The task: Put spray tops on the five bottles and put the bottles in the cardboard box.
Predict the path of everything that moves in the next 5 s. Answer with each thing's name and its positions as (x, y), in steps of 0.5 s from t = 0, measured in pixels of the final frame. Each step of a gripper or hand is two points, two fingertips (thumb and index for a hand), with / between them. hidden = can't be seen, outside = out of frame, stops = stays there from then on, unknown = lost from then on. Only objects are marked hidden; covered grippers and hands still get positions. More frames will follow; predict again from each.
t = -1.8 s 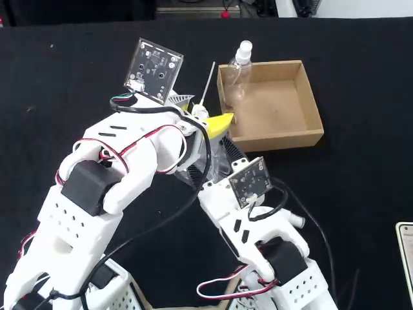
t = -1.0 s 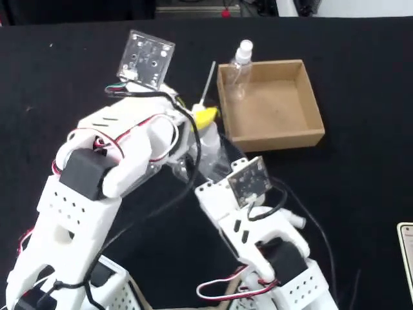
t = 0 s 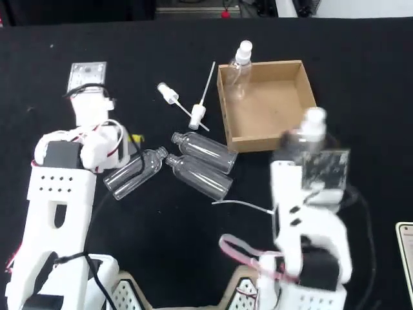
clear bottle with white spray top: (302, 142) hidden (348, 76) hidden hidden hidden (278, 70) (272, 70) (272, 70) (270, 70) (268, 70)
left gripper: (111, 137)/(142, 138) (110, 151)/(138, 152) (110, 158)/(137, 159) stops
right gripper: (284, 134)/(324, 134) (325, 149)/(360, 155) (335, 102)/(370, 108) (309, 60)/(343, 65) (286, 56)/(316, 59) (272, 58)/(302, 60) (264, 61)/(293, 62) (259, 65)/(288, 65) (259, 65)/(288, 65) (257, 65)/(287, 65) (255, 65)/(285, 65)
human hand: outside outside outside (336, 308)/(341, 270) (314, 308)/(321, 265) (291, 308)/(295, 261) (285, 309)/(285, 261) (276, 309)/(278, 259) (273, 309)/(274, 260) (272, 309)/(269, 263) (274, 309)/(272, 260)

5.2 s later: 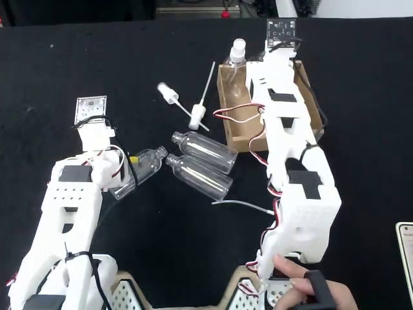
right gripper: (255, 65)/(285, 65) (253, 66)/(283, 65) (252, 69)/(284, 67) (252, 71)/(284, 69) (252, 74)/(285, 71) (252, 76)/(287, 72) (259, 78)/(293, 76) (267, 81)/(301, 80) (276, 84)/(308, 84) (283, 86)/(310, 93) (289, 87)/(311, 102)
human hand: (275, 309)/(274, 258) (278, 309)/(276, 256) (285, 308)/(284, 255) (292, 308)/(291, 253) (298, 308)/(297, 253) (304, 308)/(302, 254) outside outside outside outside (307, 302)/(327, 291)

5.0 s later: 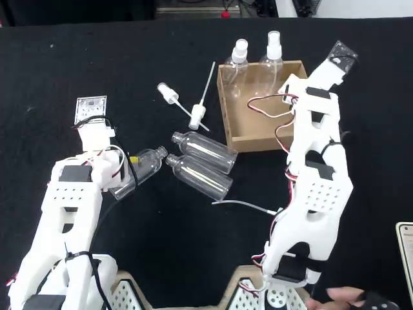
clear bottle with white spray top: (270, 67) (270, 67) (270, 67) (270, 67) (266, 66) (261, 65) stops
left gripper: (111, 159)/(137, 160) (111, 159)/(137, 160) (111, 159)/(137, 160) (111, 159)/(137, 160) (111, 159)/(137, 160) (111, 159)/(137, 160) (111, 159)/(137, 160) (111, 159)/(137, 160) (85, 160)/(109, 153) (64, 161)/(87, 148) (63, 161)/(85, 148)
right gripper: (289, 87)/(311, 102) (285, 87)/(308, 102) (281, 89)/(301, 105) (278, 87)/(298, 101) (275, 86)/(293, 95) (277, 82)/(294, 91) (291, 78)/(311, 87) (306, 74)/(328, 83) (238, 131)/(261, 125) (184, 178)/(208, 159) (186, 181)/(207, 162)
human hand: (307, 302)/(327, 291) (300, 292)/(322, 286) (296, 293)/(318, 284) (301, 308)/(309, 295) (300, 308)/(304, 296) (297, 308)/(297, 294) outside outside outside outside outside

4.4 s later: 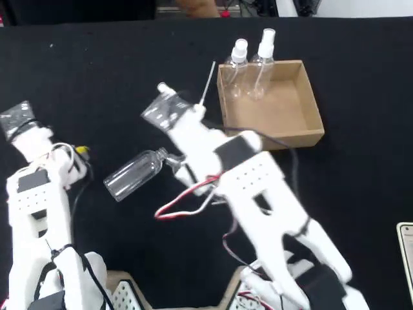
clear plastic bottle: (201, 177) hidden hidden hidden (236, 180) (309, 194) hidden hidden hidden (373, 200) (373, 201)
white spray top with curved tube: (270, 212) (270, 212) (270, 213) (270, 216) (269, 231) (269, 237) stops
left gripper: (65, 161)/(87, 149) (63, 161)/(85, 148) (62, 161)/(84, 147) (61, 160)/(83, 147) (61, 160)/(83, 147) (61, 160)/(83, 147) (61, 160)/(83, 147) (61, 160)/(83, 147) (75, 162)/(98, 153) (111, 168)/(137, 171) (166, 197)/(184, 214)
right gripper: (184, 177)/(208, 159) (186, 180)/(207, 161) (188, 183)/(206, 163) (194, 185)/(210, 166) (213, 184)/(234, 167) (293, 190)/(321, 183) (345, 192)/(374, 193) (349, 190)/(378, 192) (353, 188)/(383, 190) (356, 188)/(387, 189) (357, 189)/(389, 189)

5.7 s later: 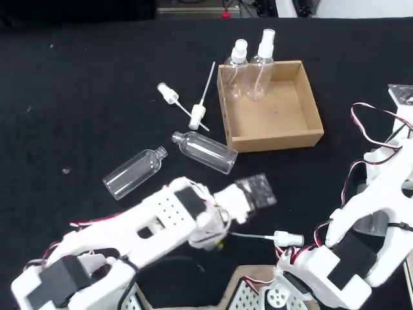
clear plastic bottle: (373, 201) (373, 201) (373, 201) (373, 201) (373, 201) (373, 201) (373, 201) (373, 201) (323, 179) (273, 157) (233, 145)
white spray top with curved tube: (269, 237) (269, 236) (258, 230) (211, 225) (188, 242) hidden hidden hidden hidden hidden (116, 95)
left gripper: (210, 223)/(221, 246) (223, 228)/(231, 247) (216, 222)/(218, 229) (168, 220)/(171, 231) (154, 239)/(160, 264) (190, 242)/(192, 267) (203, 238)/(206, 261) (208, 239)/(210, 256) (168, 182)/(177, 193) (127, 126)/(145, 131) (103, 80)/(126, 81)
right gripper: (357, 190)/(389, 190) (357, 190)/(389, 190) (357, 190)/(389, 190) (357, 190)/(389, 190) (357, 190)/(389, 190) (357, 190)/(389, 190) (357, 190)/(389, 190) (357, 190)/(389, 190) (306, 170)/(338, 166) (254, 149)/(287, 141) (214, 140)/(247, 128)

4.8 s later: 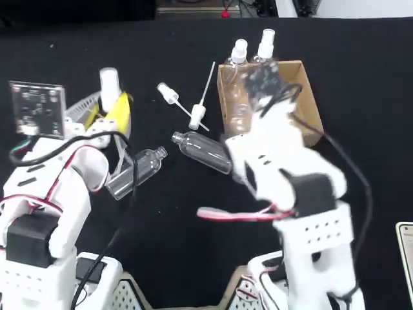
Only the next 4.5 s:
clear plastic bottle: (243, 143) (220, 147) (209, 149) stops
white spray top with curved tube: (115, 107) (119, 78) (156, 66) (184, 73) (198, 81) (202, 104) (207, 128) (208, 132) stops
left gripper: (103, 92)/(125, 93) (101, 62)/(128, 62) (137, 50)/(168, 53) (167, 55)/(196, 61) (184, 59)/(211, 66) (191, 62)/(219, 72) (197, 65)/(227, 77) (194, 72)/(221, 84) (190, 80)/(213, 92) (185, 88)/(204, 100)
right gripper: (223, 137)/(257, 127) (200, 143)/(233, 131) (188, 147)/(222, 134) stops

